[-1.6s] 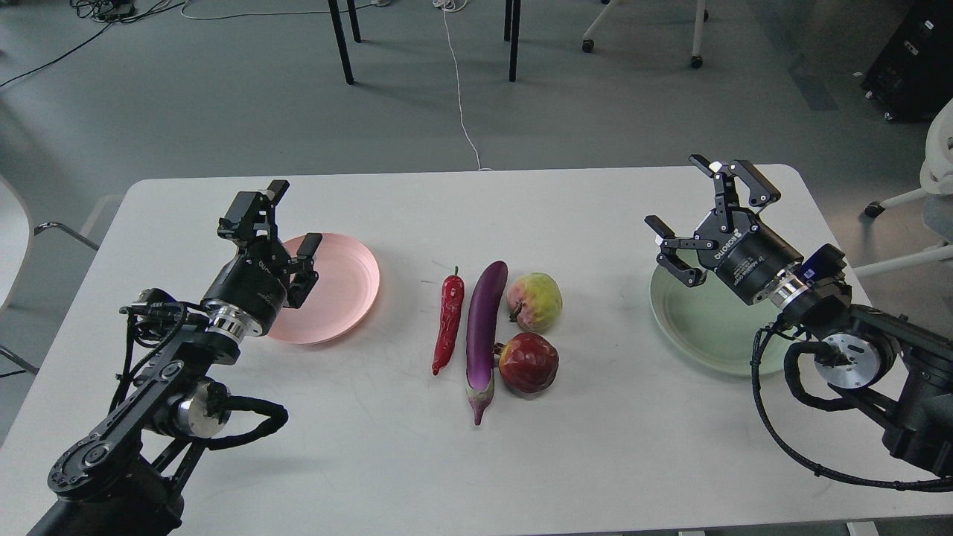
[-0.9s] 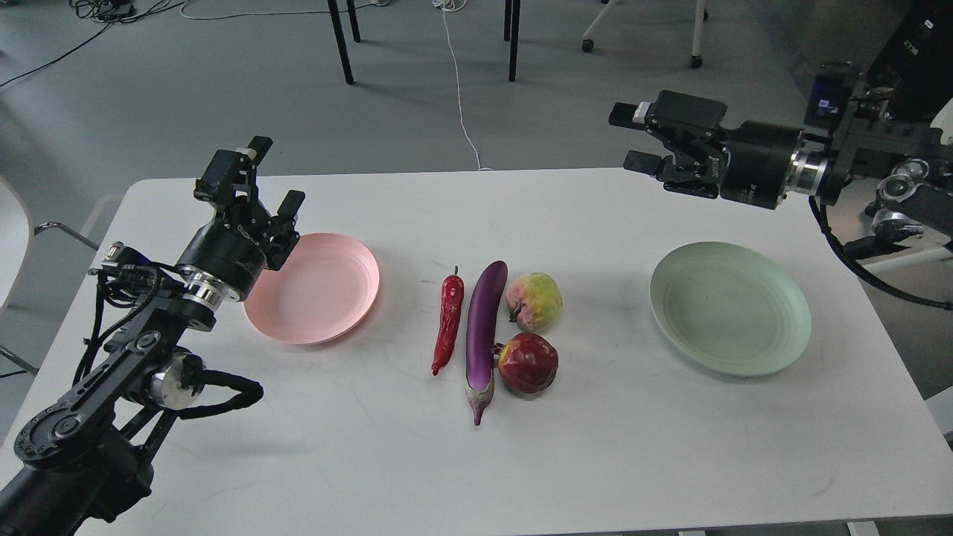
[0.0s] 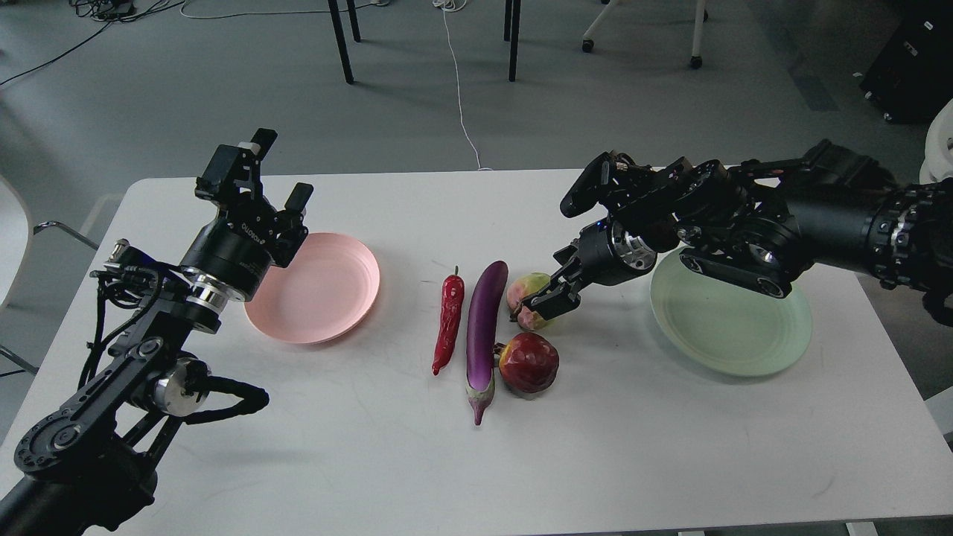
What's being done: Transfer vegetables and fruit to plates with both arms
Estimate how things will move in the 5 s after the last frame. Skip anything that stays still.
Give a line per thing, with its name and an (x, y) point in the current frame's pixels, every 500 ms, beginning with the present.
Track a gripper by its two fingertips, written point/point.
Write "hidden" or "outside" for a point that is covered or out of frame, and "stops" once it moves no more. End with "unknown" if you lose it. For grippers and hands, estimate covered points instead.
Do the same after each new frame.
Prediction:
green-pink peach: (535, 301) (533, 299) (540, 293) (680, 243) (763, 279) (740, 276) (744, 280) (747, 284) (743, 281) hidden hidden
dark red pomegranate: (527, 362) (527, 362) (527, 362) (527, 362) (527, 362) (527, 362) (527, 362) (527, 362) (527, 362) (527, 362) (545, 353)
robot's right gripper: (537, 307)/(565, 265) (520, 314)/(543, 281) (530, 292)/(543, 274) (724, 244)/(740, 224) (758, 280)/(778, 259) (739, 291)/(774, 250) (659, 263)/(692, 219) (571, 347)/(595, 296) (546, 362)/(567, 311) (518, 382)/(536, 332) (531, 373)/(539, 348)

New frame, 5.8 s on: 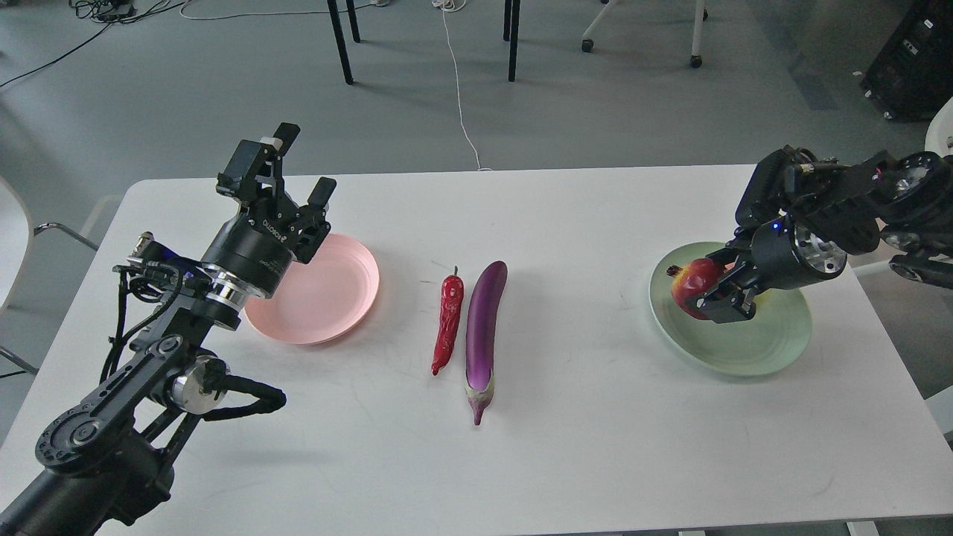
dark red pomegranate: (701, 287) (716, 318) stops
robot's left gripper: (300, 125)/(339, 176) (302, 125)/(341, 176) (301, 119)/(340, 171) (372, 139)/(385, 184) (500, 256)/(454, 241) (520, 296)/(474, 262) (543, 326)/(499, 289) (535, 329)/(492, 292) (526, 333)/(485, 296) (512, 327)/(492, 310) (499, 316)/(494, 311)
robot's right gripper: (699, 300)/(711, 276) (716, 336)/(740, 290) (657, 242)/(695, 206) (707, 109)/(692, 167) (778, 148)/(728, 206) (776, 157)/(728, 214) (779, 165)/(731, 222) (777, 173)/(730, 229) (775, 178)/(730, 235) stops

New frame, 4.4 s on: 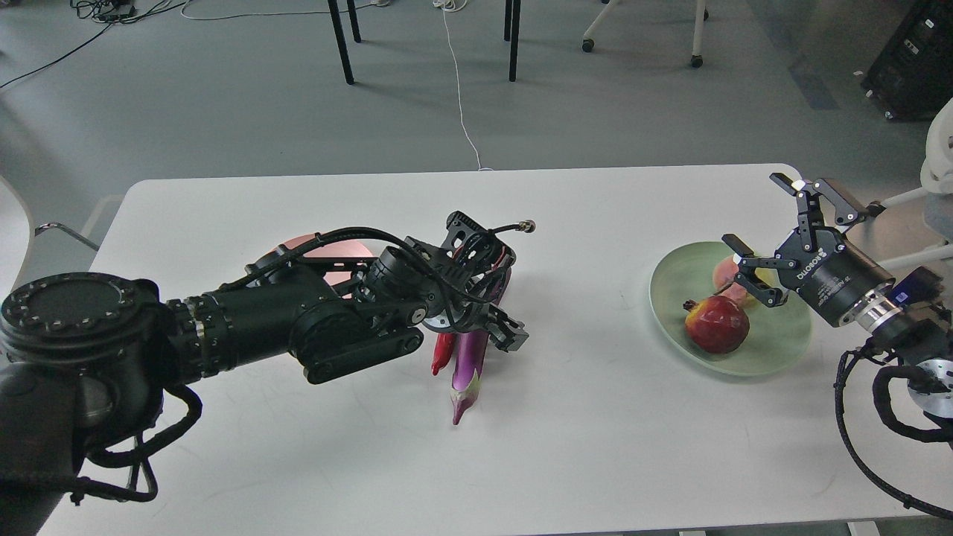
long purple eggplant: (476, 338) (472, 332) (491, 299) (362, 271) (272, 281) (288, 284) stops
robot's left gripper: (514, 329)/(489, 308) (499, 317)/(494, 313) (542, 291)/(536, 287) (377, 202)/(369, 200) (291, 258)/(282, 255) (317, 255)/(303, 251) (335, 259)/(295, 246) (399, 230)/(353, 210) (521, 310)/(478, 273) (457, 339)/(418, 301) (450, 354)/(410, 319)

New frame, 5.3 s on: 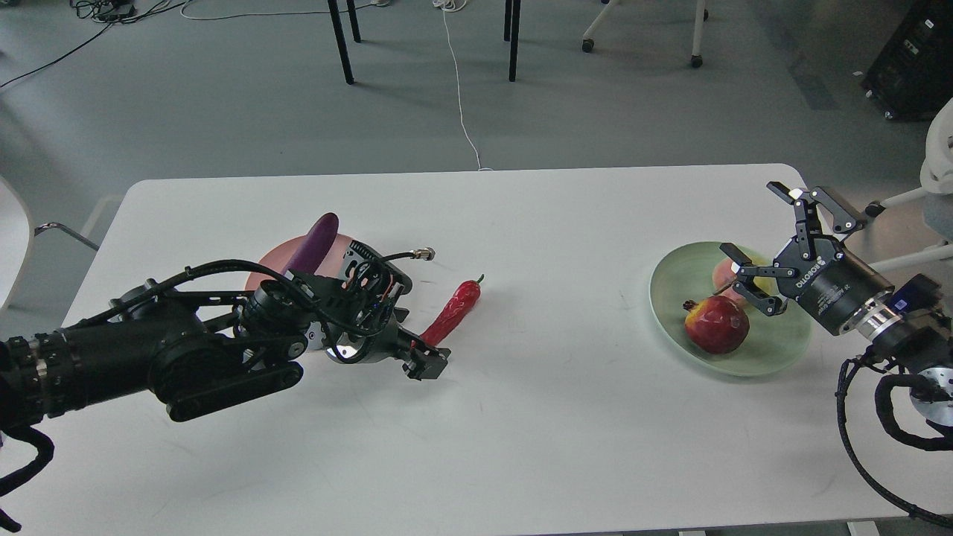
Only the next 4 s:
red chili pepper: (445, 320) (449, 312) (428, 283) (368, 247) (341, 268) (331, 280) (337, 296) stops
robot's left gripper: (447, 360)/(413, 331) (427, 354)/(423, 351) (450, 300)/(446, 297) (347, 282)/(341, 279) (321, 308)/(315, 305) (333, 317)/(301, 306) (373, 263)/(320, 251) (407, 113)/(400, 170) (320, 118)/(353, 174)
robot's right gripper: (773, 190)/(728, 246) (773, 191)/(728, 247) (770, 196)/(726, 252) (767, 196)/(723, 252) (769, 197)/(726, 253) (768, 197)/(724, 253) (770, 194)/(727, 251) (786, 91)/(732, 153) (701, 118)/(652, 174)

